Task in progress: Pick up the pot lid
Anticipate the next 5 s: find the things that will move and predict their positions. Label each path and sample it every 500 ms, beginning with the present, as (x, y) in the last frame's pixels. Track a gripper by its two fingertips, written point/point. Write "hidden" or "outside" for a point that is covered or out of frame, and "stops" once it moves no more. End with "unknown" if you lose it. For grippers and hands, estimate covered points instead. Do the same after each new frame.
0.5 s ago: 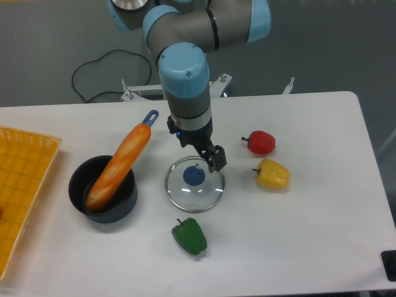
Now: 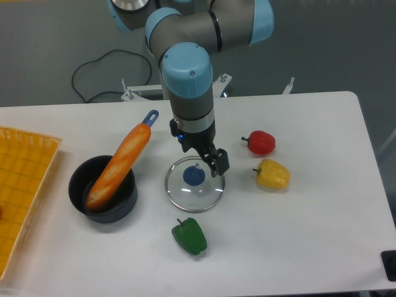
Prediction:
gripper: (216, 174)/(189, 152) (210, 178)/(183, 157) (209, 178)/(183, 157) (211, 176)/(187, 156) (212, 183)/(186, 165) (213, 184)/(187, 168) (211, 186)/(185, 169) (210, 185)/(185, 168) (208, 186)/(184, 169) stops

